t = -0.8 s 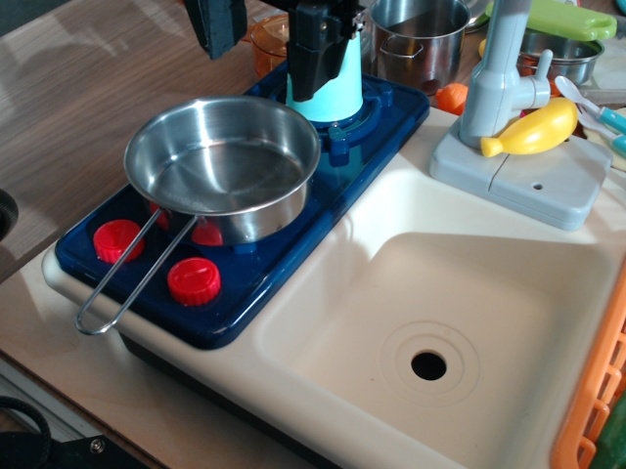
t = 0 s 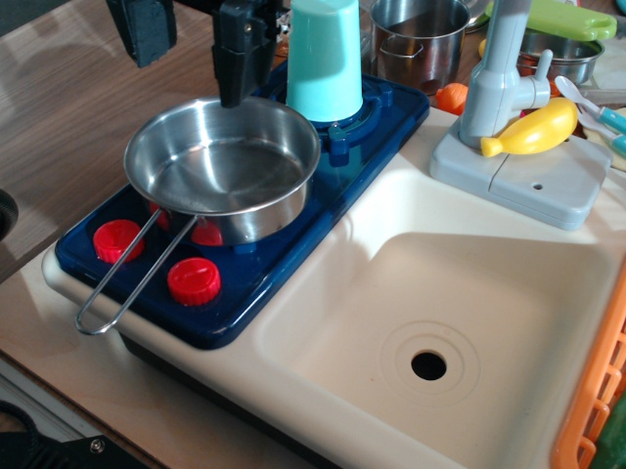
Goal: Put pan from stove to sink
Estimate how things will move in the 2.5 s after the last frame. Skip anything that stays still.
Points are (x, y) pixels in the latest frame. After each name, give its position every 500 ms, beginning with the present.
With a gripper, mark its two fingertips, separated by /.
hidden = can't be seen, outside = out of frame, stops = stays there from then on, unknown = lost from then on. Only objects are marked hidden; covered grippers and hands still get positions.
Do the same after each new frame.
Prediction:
steel pan with wire handle: (218, 175) (218, 175) (218, 175) (232, 176) (287, 160) (408, 182)
black robot gripper: (144, 65)/(230, 106) (94, 103)/(174, 137) (84, 133)/(155, 159) (125, 148)/(168, 169) (192, 143)/(215, 157) (286, 166)/(312, 174)

